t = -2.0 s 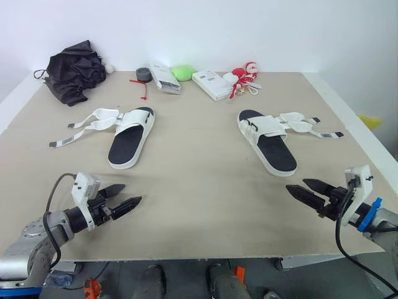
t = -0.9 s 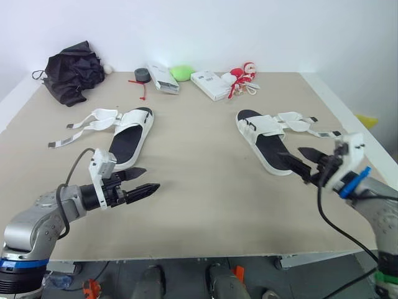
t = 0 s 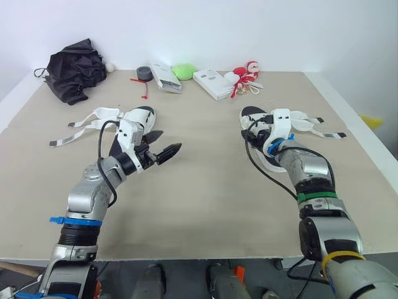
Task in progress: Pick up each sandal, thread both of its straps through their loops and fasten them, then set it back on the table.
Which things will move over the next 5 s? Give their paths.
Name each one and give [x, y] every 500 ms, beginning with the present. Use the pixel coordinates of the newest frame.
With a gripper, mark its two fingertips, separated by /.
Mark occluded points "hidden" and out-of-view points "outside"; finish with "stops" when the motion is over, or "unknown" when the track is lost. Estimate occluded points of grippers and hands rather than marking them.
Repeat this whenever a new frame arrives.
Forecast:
white sandal with black insole: [271, 136] [256, 135] [229, 158] [207, 181] [208, 179] [211, 179] [213, 178] [215, 181] [214, 184] stops
left gripper: [164, 131]/[182, 143] [152, 132]/[168, 146] [159, 149]/[169, 162] [173, 170]/[176, 179] [179, 181]/[181, 184] [182, 187]/[184, 190] [183, 186]/[185, 189] [185, 183]/[187, 186] [183, 185]/[185, 189] [180, 189]/[182, 193] [181, 190]/[183, 194]
right gripper: [241, 132]/[253, 130] [233, 132]/[246, 130] [217, 167]/[229, 160] [203, 202]/[215, 190] [203, 199]/[215, 188] [217, 203]/[222, 179] [231, 171]/[229, 153] [230, 203]/[228, 179] [227, 216]/[225, 189] stops

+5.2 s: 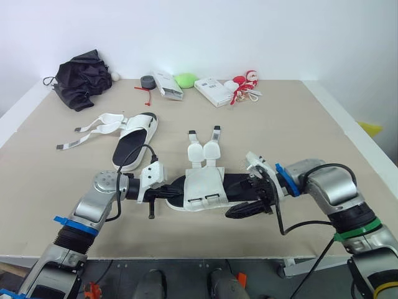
white sandal with black insole: [216, 185] [216, 185] [216, 185] [216, 184] [217, 183] [219, 185] [220, 186] [221, 186] [221, 186] stops
right gripper: [225, 215]/[225, 189] [225, 155]/[227, 147] [199, 147]/[202, 148] [185, 127]/[189, 130] [190, 113]/[193, 116] [192, 128]/[194, 128] [205, 150]/[205, 143] [227, 165]/[226, 150] [250, 181]/[246, 157] [277, 202]/[277, 176] [264, 224]/[266, 201]

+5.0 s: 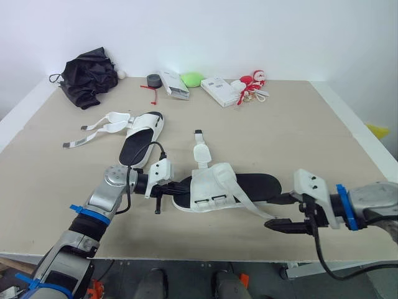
right gripper: [264, 224]/[266, 201] [265, 221]/[266, 214] [265, 226]/[266, 213] [255, 221]/[257, 211] [235, 206]/[237, 204] [207, 174]/[210, 176] [210, 184]/[212, 185] [212, 194]/[214, 193] [212, 201]/[215, 200] [205, 198]/[207, 197] [197, 195]/[200, 195]

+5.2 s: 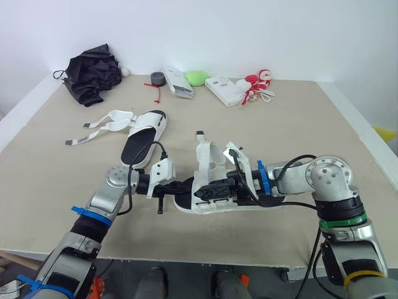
right gripper: [194, 194]/[197, 194] [205, 189]/[207, 189] [213, 186]/[216, 187] [214, 191]/[216, 193] [214, 197]/[216, 198] [213, 200]/[216, 201] [211, 191]/[214, 192] [209, 182]/[211, 183] [207, 178]/[210, 179] [209, 190]/[211, 190] [214, 199]/[216, 195]

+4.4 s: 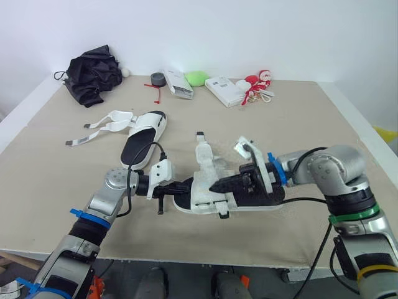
right gripper: [209, 189]/[211, 189] [208, 195]/[210, 194] [241, 216]/[238, 199] [232, 220]/[234, 205] [224, 222]/[227, 213] [216, 212]/[218, 210] [211, 201]/[213, 199] [214, 180]/[216, 181] [215, 150]/[218, 152] [207, 146]/[210, 148] [195, 167]/[198, 167]

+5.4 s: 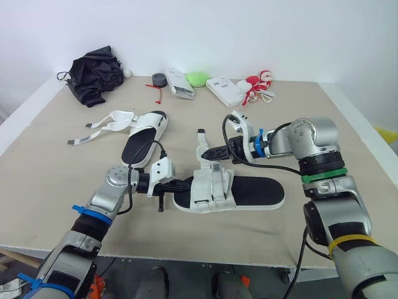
white sandal with black insole: [226, 189] [225, 189] [225, 189] [225, 188] [227, 194] [231, 199] [231, 199] [230, 196] stops
right gripper: [201, 156]/[204, 157] [196, 149]/[200, 150] [192, 142]/[196, 143] [188, 137]/[192, 138] [194, 156]/[196, 155] [206, 190]/[202, 178] [209, 202]/[204, 185] [201, 183]/[201, 180] [195, 183]/[197, 183] [189, 188]/[192, 189] [185, 192]/[188, 194]

